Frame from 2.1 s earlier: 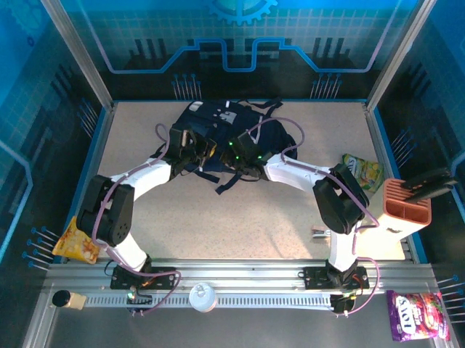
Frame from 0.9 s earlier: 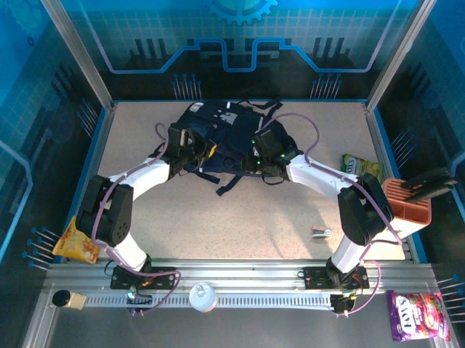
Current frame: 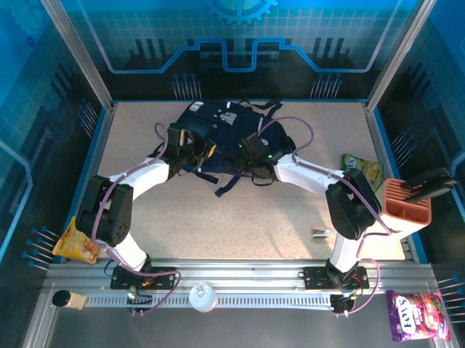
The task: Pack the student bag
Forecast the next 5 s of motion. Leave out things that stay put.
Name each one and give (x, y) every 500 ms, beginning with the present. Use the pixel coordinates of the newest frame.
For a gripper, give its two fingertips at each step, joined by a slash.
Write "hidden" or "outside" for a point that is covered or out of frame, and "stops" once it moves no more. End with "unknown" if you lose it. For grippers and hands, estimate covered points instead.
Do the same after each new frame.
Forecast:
navy blue backpack: (232, 138) (232, 138) (230, 138) (227, 137) (226, 137) (228, 142) (229, 146) (229, 148) (229, 147) (228, 147) (226, 146)
robot's left gripper: (201, 142)/(201, 141) (199, 142)/(199, 141) (194, 143)/(195, 142) (192, 143)/(192, 142) (188, 141)/(189, 140) (188, 134)/(190, 131) (167, 148)/(172, 137) (189, 156)/(192, 147) (194, 151)/(194, 150) (189, 151)/(190, 150) (185, 148)/(186, 146)
robot's right gripper: (242, 165)/(249, 167) (249, 165)/(250, 166) (250, 164)/(252, 164) (248, 168)/(250, 167) (259, 159)/(260, 159) (238, 168)/(238, 168) (219, 174)/(219, 174) (217, 174)/(218, 174) (220, 173)/(220, 173) (247, 176)/(247, 176) (258, 165)/(258, 165)

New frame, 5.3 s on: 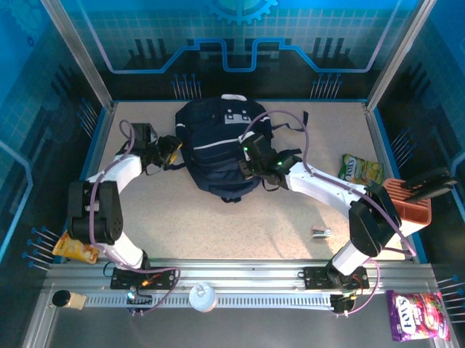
navy blue backpack: (224, 146) (212, 146) stops
robot's left gripper: (162, 154)/(167, 144) (160, 173)/(164, 160) (177, 174)/(179, 162) (182, 167)/(183, 159) (181, 163)/(181, 161) (180, 162)/(181, 161) (183, 165)/(184, 163) stops
robot's right gripper: (246, 161)/(246, 161) (212, 169)/(212, 169) (208, 170)/(208, 170) (208, 171)/(208, 171) (226, 175)/(226, 175) (246, 154)/(246, 154) (251, 146)/(257, 145) (234, 143)/(249, 144) (222, 146)/(236, 148) (222, 165)/(234, 164) (228, 166)/(236, 164)

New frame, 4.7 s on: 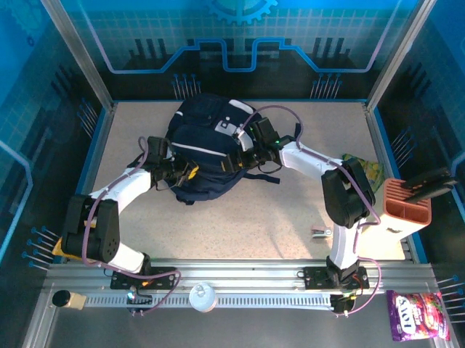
robot's left gripper: (183, 168)/(184, 167) (183, 168)/(184, 167) (183, 168)/(184, 167) (184, 168)/(185, 166) (185, 167)/(186, 166) (185, 168)/(186, 166) (185, 168)/(186, 166) (186, 167)/(187, 166) (192, 170)/(195, 164) (185, 169)/(196, 163) (209, 166)/(220, 165)
robot's right gripper: (223, 166)/(235, 164) (230, 168)/(237, 166) (232, 166)/(235, 166) (234, 168)/(234, 168) (237, 168)/(241, 167) (235, 162)/(242, 159) (237, 164)/(238, 163) (230, 174)/(230, 174) (224, 177)/(228, 173) (249, 157)/(262, 159) (258, 153)/(271, 161)

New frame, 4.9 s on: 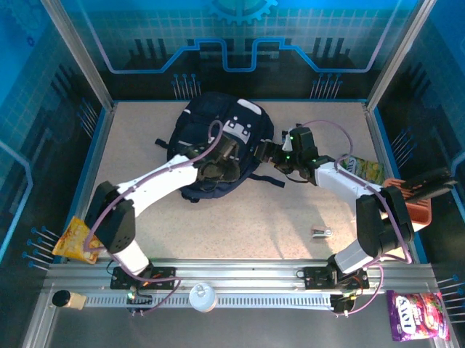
navy blue backpack: (219, 144) (219, 144) (220, 145) (222, 147) (223, 148) (231, 148) (239, 151) stops
robot's left gripper: (208, 165)/(219, 163) (209, 166)/(212, 166) (219, 166)/(220, 166) (227, 166)/(227, 166) (205, 165)/(206, 165) (194, 165)/(195, 165) (227, 169)/(228, 169) (231, 169)/(231, 169) (207, 165)/(208, 165) (192, 158)/(207, 157) (160, 150)/(186, 143)
robot's right gripper: (257, 153)/(270, 161) (259, 153)/(271, 161) (251, 155)/(260, 166) (239, 159)/(244, 165) (243, 161)/(244, 162) (261, 151)/(264, 154) (266, 150)/(274, 161) (264, 160)/(268, 165) (267, 160)/(269, 162) (277, 158)/(295, 168) (307, 201)/(329, 212)

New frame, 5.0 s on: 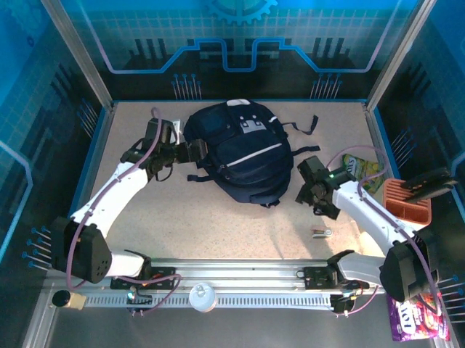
small pink stapler: (322, 232) (320, 231) (317, 229) (312, 227) (309, 226) (303, 210) (303, 195) (301, 185) (297, 180) (295, 178) hidden
robot's left gripper: (160, 150)/(186, 143) (161, 150)/(186, 142) (164, 152)/(189, 144) (167, 152)/(191, 145) (172, 152)/(196, 145) (206, 148)/(231, 151) (232, 150)/(248, 163) (235, 152)/(243, 161) (238, 145)/(238, 146) (242, 136)/(242, 136) (246, 131)/(246, 131)
robot's right gripper: (306, 200)/(329, 211) (314, 225)/(334, 242) (305, 215)/(322, 229) (306, 216)/(319, 225) (306, 224)/(313, 227) (300, 201)/(306, 204) (302, 184)/(307, 187) (300, 179)/(306, 182) (299, 177)/(304, 181) (284, 159)/(288, 163) (268, 142)/(272, 147)

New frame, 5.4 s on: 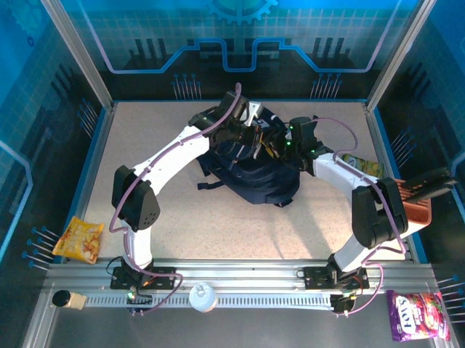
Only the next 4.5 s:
navy blue backpack: (248, 153) (248, 153) (248, 153) (248, 153) (248, 153) (248, 153) (243, 151) (235, 148) stops
robot's left gripper: (244, 128)/(245, 128) (244, 132)/(245, 132) (242, 130)/(242, 130) (234, 138)/(245, 137) (200, 150)/(210, 143) (211, 156)/(217, 151) (215, 153)/(215, 152) (206, 151)/(206, 151) (209, 149)/(210, 148) (216, 148)/(217, 147)
robot's right gripper: (262, 139)/(267, 147) (261, 153)/(263, 155) (254, 151)/(255, 152) (287, 152)/(296, 160) (284, 147)/(299, 157) (276, 151)/(291, 161) (262, 154)/(274, 161) (253, 143)/(266, 148) (250, 163)/(264, 166) (233, 167)/(243, 169)

